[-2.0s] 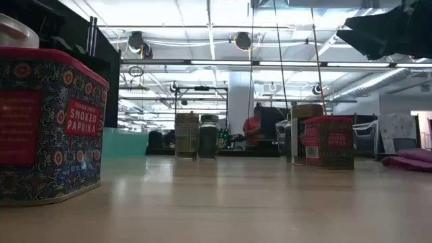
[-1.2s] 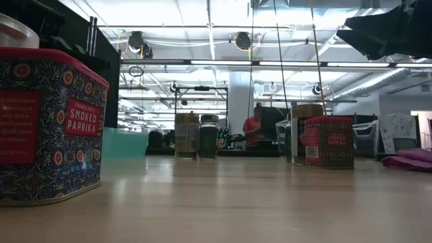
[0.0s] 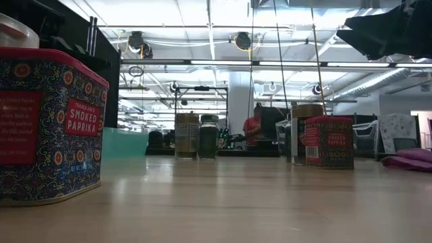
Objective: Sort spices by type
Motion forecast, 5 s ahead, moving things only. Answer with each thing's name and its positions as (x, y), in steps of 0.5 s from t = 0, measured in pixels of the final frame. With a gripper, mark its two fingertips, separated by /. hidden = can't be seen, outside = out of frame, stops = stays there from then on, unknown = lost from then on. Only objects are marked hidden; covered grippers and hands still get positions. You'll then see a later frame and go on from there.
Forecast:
robot's left gripper: (106, 65)/(101, 63) (106, 65)/(101, 63) (106, 65)/(101, 63) (106, 64)/(101, 63) (106, 49)/(101, 41) (104, 10)/(98, 0) outside outside (136, 16)/(137, 14) (133, 24)/(135, 23) (134, 20)/(136, 19)
robot's right gripper: (344, 22)/(337, 33) (344, 22)/(337, 33) (344, 22)/(337, 33) (344, 22)/(337, 33) (344, 23)/(334, 45) (333, 21)/(328, 45) (311, 9)/(315, 31) (287, 18)/(300, 39) (317, 47)/(340, 60) (290, 30)/(310, 50) (261, 37)/(283, 60)

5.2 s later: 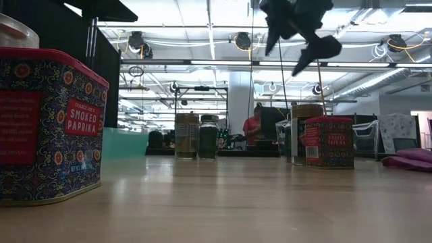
glass jar of dark green herbs: (294, 138) (294, 138) (294, 138) (294, 138) (293, 138) (293, 138) (281, 132) (252, 110) (248, 96) (282, 89) (301, 101)
robot's right gripper: (267, 59)/(292, 77) (302, 83)/(331, 88) (297, 91)/(326, 95) (287, 107)/(316, 110) (280, 125)/(308, 127) (287, 129)/(301, 129) (272, 121)/(286, 123) (246, 97)/(257, 102) (238, 85)/(248, 89) (279, 80)/(289, 81) (310, 91)/(320, 91)

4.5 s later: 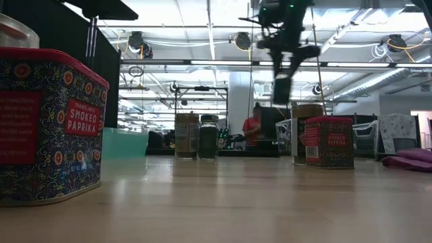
glass jar of dark green herbs: (282, 89) (301, 101) (316, 111) hidden hidden hidden hidden hidden hidden hidden hidden
robot's right gripper: (279, 80)/(289, 81) (310, 91)/(320, 91) (306, 107)/(317, 108) (299, 125)/(310, 127) (304, 128)/(317, 128) (303, 136)/(316, 136) (297, 127)/(315, 129) (292, 94)/(310, 98) (287, 58)/(304, 67) (325, 42)/(323, 57) (330, 75)/(325, 81)

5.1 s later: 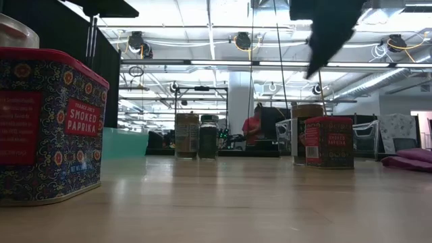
smoked paprika tin with red lid: (329, 142) (329, 142) (329, 142) (329, 142) (329, 142) (331, 142) (336, 142) (340, 142) (358, 131) (339, 80) (287, 34)
robot's left gripper: (135, 15)/(137, 14) (135, 15)/(137, 14) (135, 15)/(137, 14) (135, 15)/(137, 14) (135, 15)/(137, 14) (135, 15)/(137, 14) (135, 15)/(137, 14) (135, 14)/(137, 14) (141, 14)/(143, 8) outside (204, 11)/outside
robot's right gripper: (305, 74)/(304, 77) (299, 38)/(299, 42) (318, 61)/(317, 65) (356, 96)/(348, 99) (356, 108)/(342, 111) (345, 125)/(329, 126) (345, 131)/(333, 134) (350, 132)/(340, 136) (371, 132)/(357, 134) (350, 33)/(333, 47) (293, 31)/(282, 36)

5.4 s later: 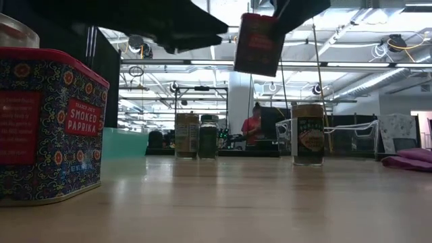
smoked paprika tin with red lid: (259, 45) (251, 36) (247, 28) hidden hidden hidden (256, 50) (282, 154) stops
robot's left gripper: (221, 39)/(227, 27) (243, 43)/(248, 31) (243, 36)/(246, 29) outside outside outside outside (222, 3)/outside (217, 3)/outside (216, 10)/outside (205, 52)/(205, 32)
robot's right gripper: (268, 37)/(262, 40) (260, 26)/(253, 30) (267, 15)/(256, 25) outside outside outside (276, 28)/(267, 37) (285, 61)/(285, 61) (297, 108)/(288, 109) (316, 127)/(303, 129) (338, 134)/(338, 134)

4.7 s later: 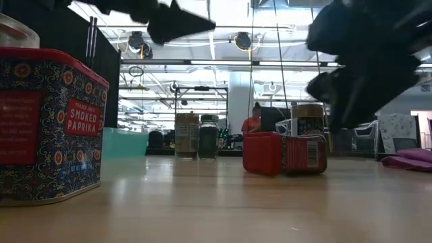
smoked paprika tin with red lid: (285, 154) (285, 154) (279, 154) (279, 154) (277, 154) (274, 155) (278, 155) (280, 155) (280, 155) (280, 155) (286, 155)
robot's left gripper: (214, 24)/outside (205, 50)/(205, 47) (217, 88)/(217, 88) (219, 98)/(219, 98) (248, 113)/(248, 112) (239, 131)/(239, 131) (237, 112)/(237, 112) (243, 103)/(243, 103) (250, 149)/(250, 149) (240, 163)/(240, 163) (244, 176)/(244, 176)
robot's right gripper: (345, 126)/(334, 129) (323, 139)/(323, 139) (321, 130)/(321, 130) (281, 108)/(281, 108) (289, 123)/(289, 123) (302, 135)/(302, 135) (333, 125)/(332, 125) (315, 139)/(315, 139) (300, 117)/(300, 117) (307, 117)/(305, 130) (297, 122)/(294, 140)

